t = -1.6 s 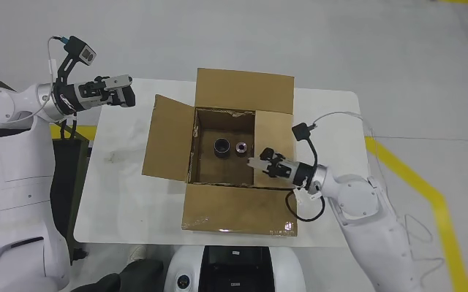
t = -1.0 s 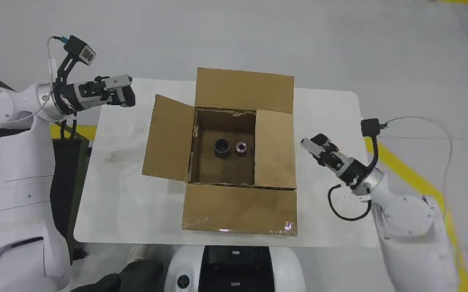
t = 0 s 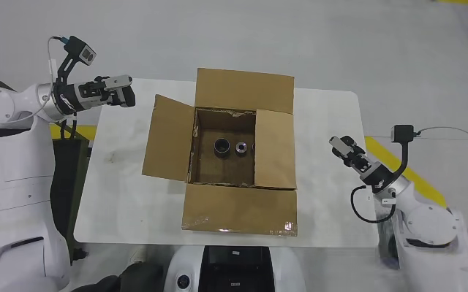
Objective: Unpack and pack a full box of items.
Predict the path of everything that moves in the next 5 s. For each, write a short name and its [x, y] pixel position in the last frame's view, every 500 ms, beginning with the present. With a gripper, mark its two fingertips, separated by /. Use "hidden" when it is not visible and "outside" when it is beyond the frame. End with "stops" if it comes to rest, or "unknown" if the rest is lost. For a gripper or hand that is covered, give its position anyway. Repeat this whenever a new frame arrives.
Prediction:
robot's left gripper: [139, 94]/[128, 79] [156, 113]/[157, 96] [176, 110]/[168, 88] [206, 109]/[204, 90] [227, 132]/[242, 125] [210, 106]/[214, 92] [166, 93]/[159, 74] [158, 90]/[151, 70] stops
robot's right gripper: [331, 139]/[337, 141] [331, 139]/[337, 141] [331, 139]/[337, 141] [331, 139]/[337, 141] [331, 139]/[337, 141] [331, 139]/[337, 141] [331, 139]/[337, 141] [331, 139]/[337, 141] [331, 139]/[337, 141] [332, 140]/[337, 143] [319, 170]/[321, 178]

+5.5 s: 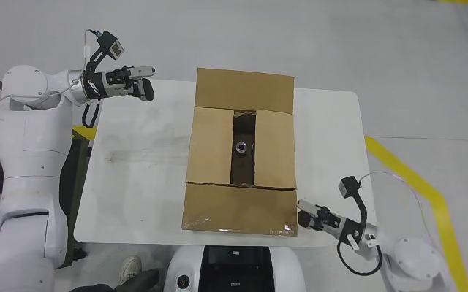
brown cardboard box: [241, 150] [241, 150] [241, 145] [242, 135] [242, 135] [242, 135] [242, 135] [242, 135] [244, 135] [245, 134] [245, 141]
robot's left gripper: [158, 90]/[151, 70] [158, 90]/[151, 70] [158, 90]/[151, 70] [158, 90]/[151, 70] [158, 90]/[151, 70] [158, 90]/[151, 70] [166, 90]/[172, 74] [184, 84]/[201, 73] [204, 77]/[216, 61] [212, 79]/[219, 55] [209, 78]/[195, 39]
robot's right gripper: [298, 202]/[299, 213] [286, 208]/[284, 222] [292, 199]/[280, 213] [299, 175]/[285, 186] [289, 165]/[281, 178] stops

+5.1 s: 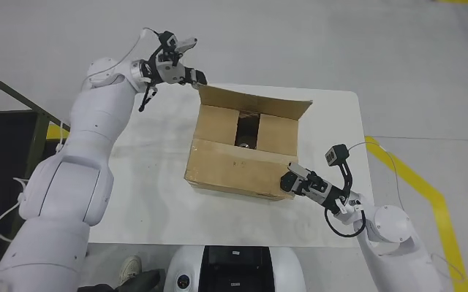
robot's left gripper: [210, 79]/[193, 38] [212, 104]/[194, 60] [204, 125]/[193, 86] [198, 126]/[188, 88] [173, 101]/[147, 61] [155, 89]/[125, 54] [153, 89]/[130, 62] [150, 95]/[127, 71] [150, 95]/[127, 71] [147, 106]/[125, 85] [146, 125]/[128, 104]
robot's right gripper: [290, 164]/[282, 178] [291, 164]/[282, 178] [293, 157]/[283, 171] [300, 131]/[288, 149] stops

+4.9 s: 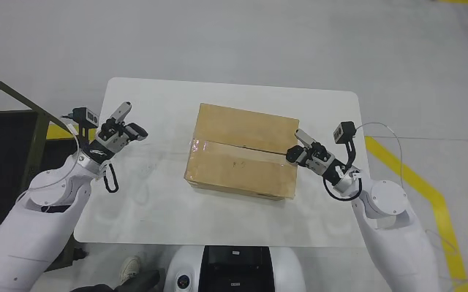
strip of clear tape: [147, 150] [147, 150] [147, 150] [147, 150] [147, 150] [147, 148] [148, 143] [149, 141] [150, 139] [161, 129] [186, 131]
robot's left gripper: [145, 124]/[127, 104] [143, 122]/[125, 101] [151, 149]/[136, 134] [164, 165]/[156, 148] [166, 155]/[159, 140] [168, 147]/[164, 136] [162, 142]/[158, 135] [158, 139]/[156, 136] [151, 133]/[150, 133] [159, 115]/[158, 115] [199, 115]/[199, 115]

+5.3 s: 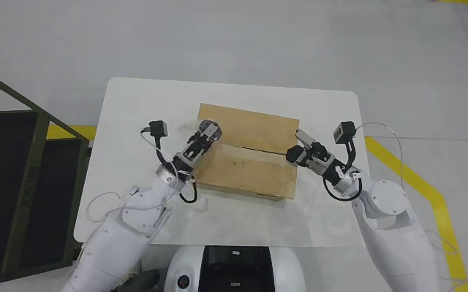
strip of clear tape: [202, 131] [219, 141] [220, 142] [221, 139] stops
robot's left gripper: [217, 123]/[217, 123] [241, 138]/[241, 138] [233, 143]/[251, 143] [222, 130]/[236, 136] [185, 127]/[194, 128] [140, 119]/[144, 109] [130, 114]/[132, 101] stops
robot's right gripper: [298, 130]/[289, 152] [298, 130]/[289, 152] [298, 130]/[289, 152] [298, 130]/[289, 152] [298, 130]/[289, 152] [298, 130]/[289, 152] [298, 130]/[289, 152] [298, 130]/[289, 152] [298, 129]/[285, 149] [275, 119]/[263, 143] [226, 119]/[227, 142]

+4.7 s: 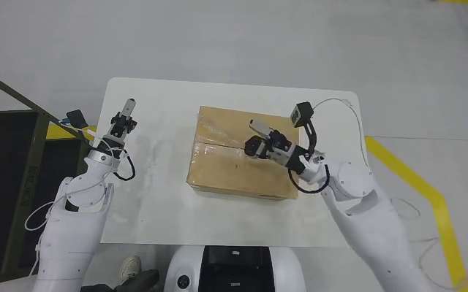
robot's right gripper: [253, 121]/[247, 144] [214, 119]/[219, 142] [185, 128]/[201, 147] [179, 118]/[196, 140] [172, 122]/[192, 145] [180, 123]/[199, 147] [198, 125]/[217, 147] [215, 134]/[238, 152] [235, 144]/[258, 161] [272, 137]/[288, 157] [253, 131]/[267, 149]

